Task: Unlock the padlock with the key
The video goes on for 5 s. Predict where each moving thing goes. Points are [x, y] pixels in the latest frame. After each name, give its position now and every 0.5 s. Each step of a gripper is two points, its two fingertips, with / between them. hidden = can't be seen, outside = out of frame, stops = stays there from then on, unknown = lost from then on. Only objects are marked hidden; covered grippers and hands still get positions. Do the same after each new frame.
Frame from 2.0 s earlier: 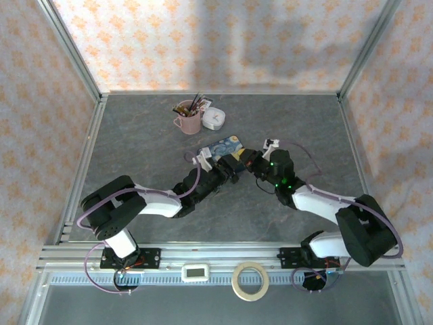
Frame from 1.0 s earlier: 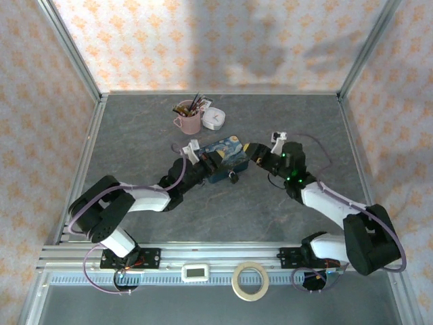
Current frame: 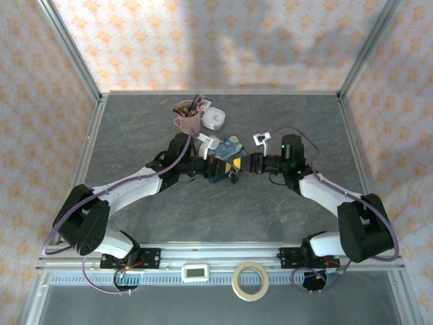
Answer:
small silver keys on ring: [232, 169] [231, 169] [231, 169] [231, 169] [231, 169] [229, 170] [230, 169] [230, 169] [234, 167] [254, 158] [262, 153]
robot's left gripper: [230, 166]/[230, 166] [229, 165]/[229, 165] [230, 164]/[230, 164] [228, 163]/[228, 163] [229, 161]/[229, 161] [225, 159]/[225, 159] [225, 159]/[225, 159] [226, 159]/[226, 159] [224, 157]/[228, 158] [222, 176]/[230, 176] [225, 180]/[236, 177]
robot's right gripper: [235, 162]/[236, 161] [234, 163]/[236, 162] [234, 163]/[236, 163] [233, 165]/[235, 165] [231, 167]/[232, 166] [232, 167]/[232, 167] [231, 166]/[232, 166] [231, 165]/[232, 165] [232, 164]/[232, 164] [258, 160]/[258, 160] [265, 155]/[265, 155]

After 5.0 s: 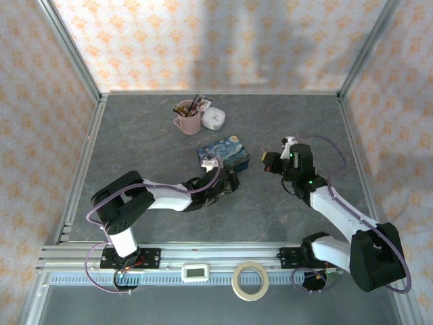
small padlock: [233, 177] hidden hidden hidden [225, 162] [225, 162] [225, 161] [225, 161] [225, 159] stops
small silver keys on ring: [262, 153] [262, 153] [254, 161] [244, 169] [234, 178] [234, 176] [233, 174] [233, 173] [232, 171] [234, 170] [236, 170]
robot's left gripper: [225, 180]/[236, 178] [230, 176]/[238, 173] [228, 173]/[228, 173] [224, 168]/[224, 168] [227, 166]/[227, 165] [227, 166]/[227, 166] [228, 165]/[228, 165] [227, 161]/[227, 161] stops
robot's right gripper: [265, 155]/[265, 155] [264, 156]/[264, 156] [257, 165]/[257, 165] [244, 177]/[244, 177] [237, 181]/[237, 181] [236, 179]/[236, 179] [236, 178]/[236, 178] [235, 172]/[235, 172] stops

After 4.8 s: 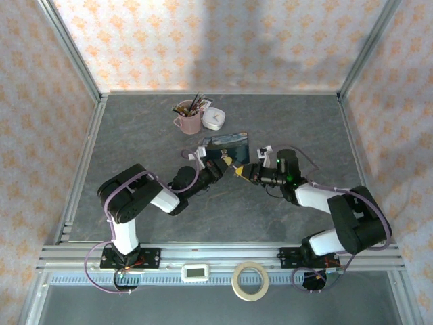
robot's right gripper: [237, 171]/[237, 171] [236, 174]/[236, 174] [238, 172]/[238, 172] [238, 167]/[238, 167] [239, 167]/[239, 167] [244, 163]/[249, 168] [249, 161]/[256, 162] [239, 169]/[245, 168] stops

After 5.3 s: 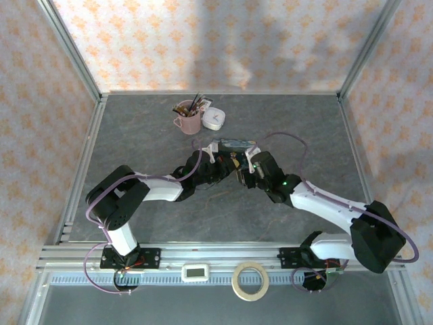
small padlock: [235, 160] [235, 160] [234, 159] [232, 162] [231, 165] [230, 164] [230, 160] [228, 166] [227, 171] stops
small silver keys on ring: [239, 171] [239, 171] [238, 170] [236, 172] [234, 175] [234, 174] [236, 169] [233, 175] [231, 180] stops
robot's left gripper: [237, 164]/[237, 164] [237, 164]/[237, 164] [236, 163]/[237, 162] [233, 164]/[233, 164] [231, 169]/[232, 169] [231, 167]/[232, 167] [229, 165]/[229, 165] [227, 168]/[228, 168] [226, 177]/[227, 175] [218, 180]/[225, 173] [222, 177]/[230, 171]
robot's right gripper: [241, 172]/[249, 169] [239, 176]/[247, 173] [240, 173]/[244, 171] [239, 174]/[239, 174] [235, 179]/[235, 179] [236, 178]/[236, 178] [242, 166]/[249, 168] [241, 171]/[246, 174] [243, 169]/[250, 171] stops

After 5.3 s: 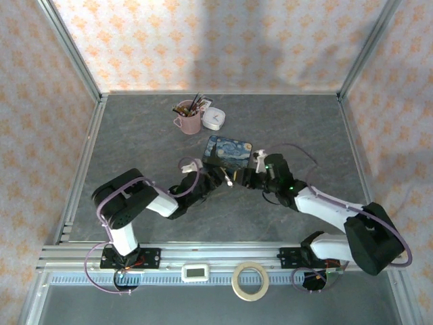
small padlock: [224, 172] [223, 173] [221, 171] [220, 170] [219, 169] [219, 169] [219, 169] [222, 169] [225, 169] [229, 170] [233, 170]
small silver keys on ring: [229, 181] [224, 176] [222, 176] [221, 176] [220, 176] [219, 178] [219, 183] [221, 181] [224, 178] [227, 178] [231, 179]
robot's left gripper: [215, 177]/[223, 171] [203, 171]/[210, 164] [208, 176]/[214, 169] [209, 177]/[214, 169] [210, 177]/[215, 170] [211, 176]/[216, 169] [219, 173]/[222, 167] [221, 170]/[222, 168] [225, 170]/[226, 167] [227, 168]/[227, 168] [231, 171]/[231, 171]
robot's right gripper: [235, 175]/[242, 175] [228, 176]/[236, 175] [226, 175]/[233, 175] [224, 175]/[226, 175] [221, 176]/[223, 176] [222, 173]/[222, 173] [221, 176]/[221, 176] [222, 175]/[227, 176] [226, 174]/[227, 174] [230, 172]/[236, 172] [236, 180]/[241, 182]

